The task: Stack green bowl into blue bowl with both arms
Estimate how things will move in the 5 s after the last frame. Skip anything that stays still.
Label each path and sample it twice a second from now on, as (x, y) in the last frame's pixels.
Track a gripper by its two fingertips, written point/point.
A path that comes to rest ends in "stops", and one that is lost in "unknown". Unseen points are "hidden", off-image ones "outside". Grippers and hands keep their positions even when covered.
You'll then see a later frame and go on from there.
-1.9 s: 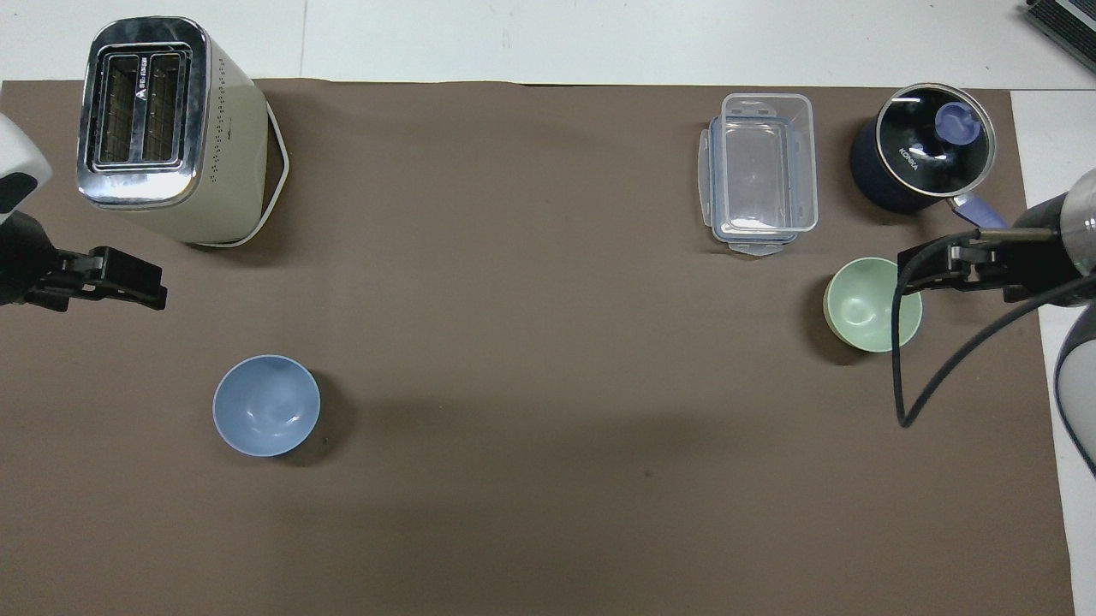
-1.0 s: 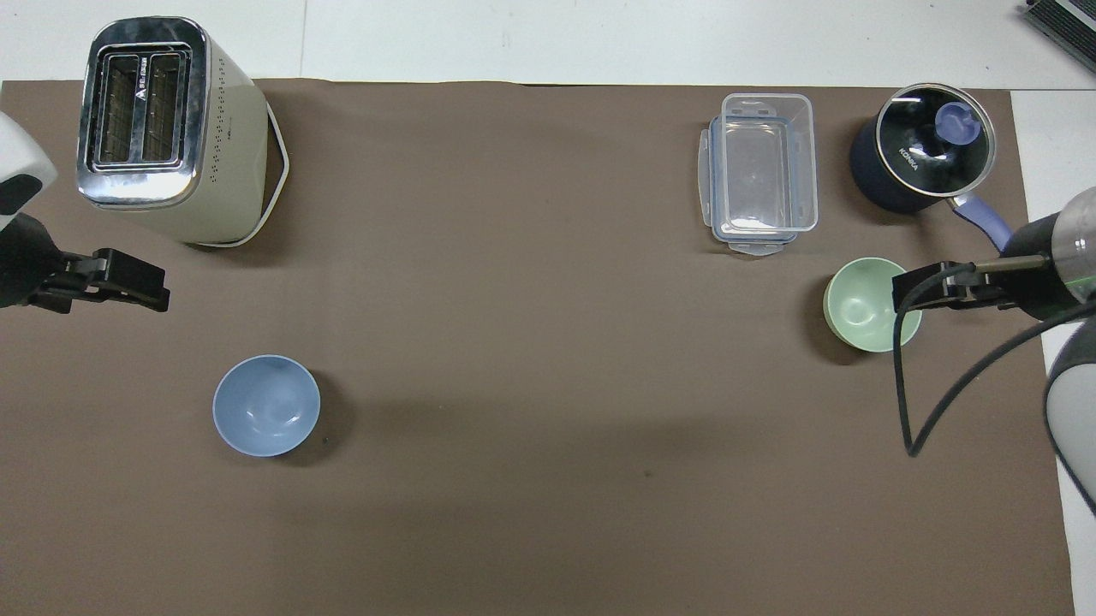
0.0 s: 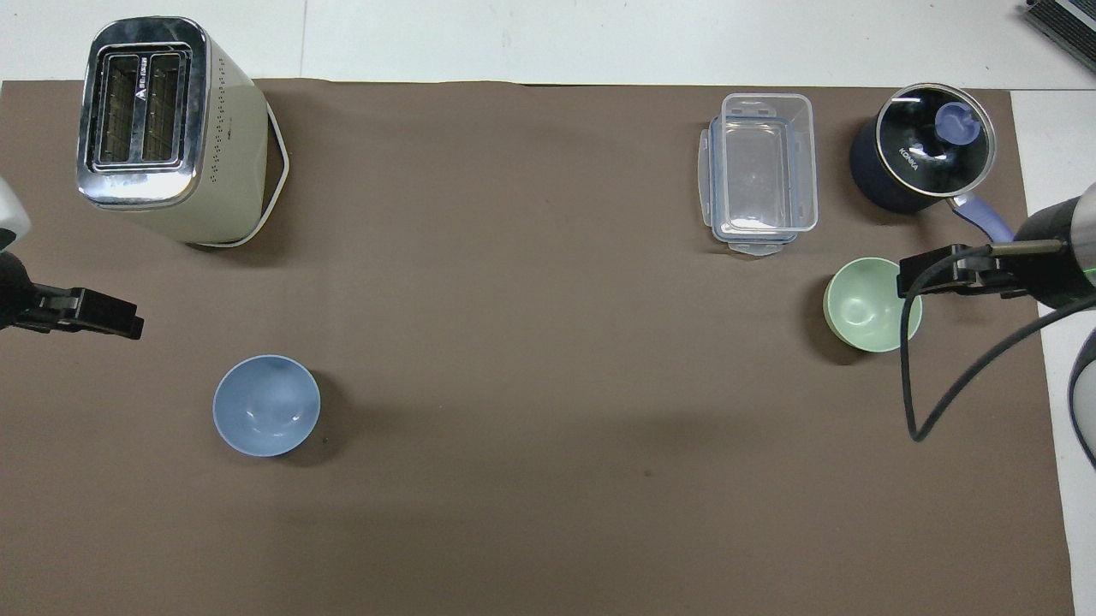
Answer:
blue bowl: (267, 406) (267, 406) (267, 406) (267, 406) (268, 404) (266, 376) (337, 358) (420, 361) (535, 398) (515, 388) (515, 388)
robot's left gripper: (130, 326)/(44, 322) (142, 355)/(65, 347) (195, 384)/(127, 376) (252, 408)/(204, 403) (237, 403)/(233, 403) (211, 376)/(207, 376) (308, 359)/(305, 359) (453, 382)/(449, 383) (501, 401)/(492, 402) (457, 323)/(399, 338) (326, 278)/(262, 290)

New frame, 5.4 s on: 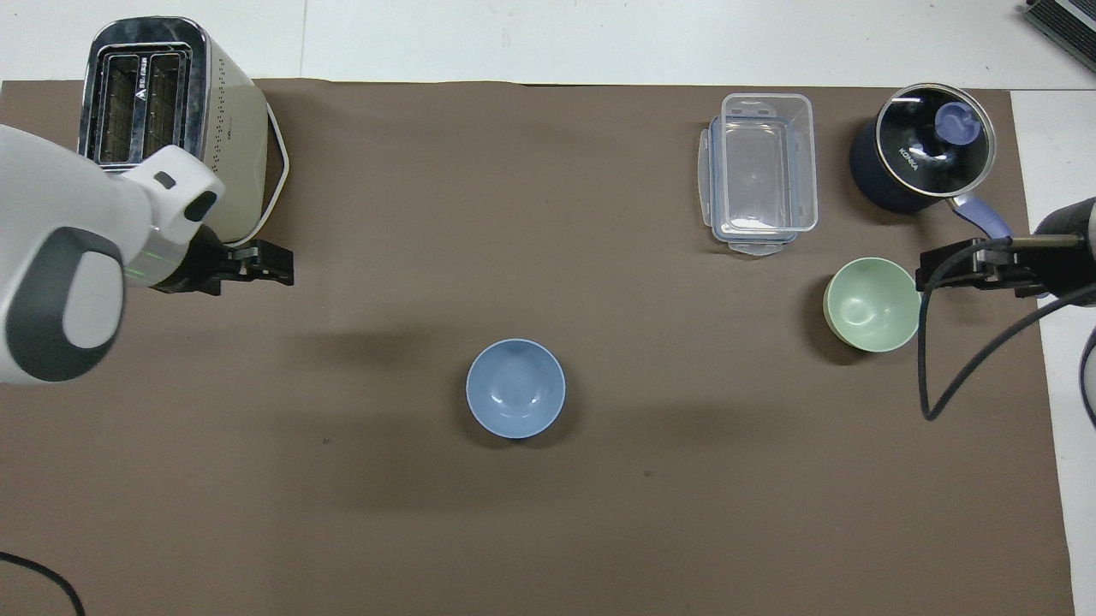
green bowl: (872, 305) (872, 305) (872, 305) (872, 305) (872, 305) (865, 298) (864, 300) (802, 310) (685, 326) (577, 354) (534, 378)
robot's left gripper: (217, 268)/(139, 272) (152, 273)/(58, 274) (141, 279)/(44, 280) stops
robot's right gripper: (1010, 281)/(920, 275) (954, 289)/(879, 287) (954, 287)/(891, 289) (930, 301)/(878, 303) (918, 299)/(885, 300) (907, 292)/(904, 292) (903, 310)/(900, 311) (817, 310)/(814, 311) (676, 320)/(673, 321) (613, 352)/(609, 352) (575, 372)/(572, 372)

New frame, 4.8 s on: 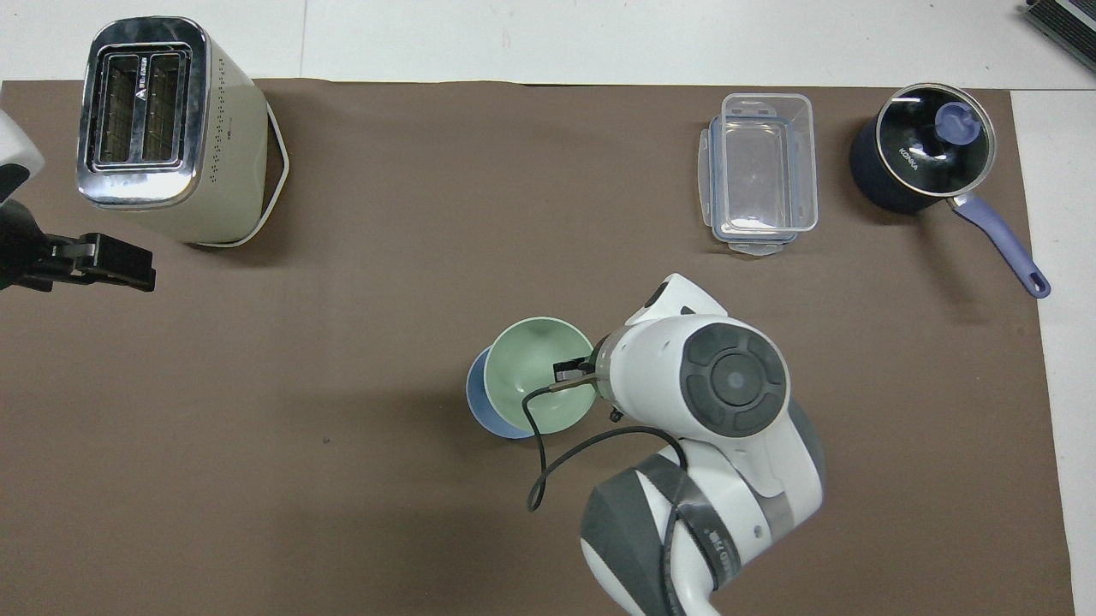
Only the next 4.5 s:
green bowl: (539, 375) (523, 384) (515, 390) stops
robot's right gripper: (576, 370)/(573, 370) (565, 379)/(561, 380) (564, 381)/(561, 381) (562, 378)/(559, 379) (576, 371)/(541, 378) (684, 318)/(614, 322) (874, 266)/(792, 256) (988, 264)/(886, 255) (990, 286)/(891, 275) (1011, 294)/(909, 288)

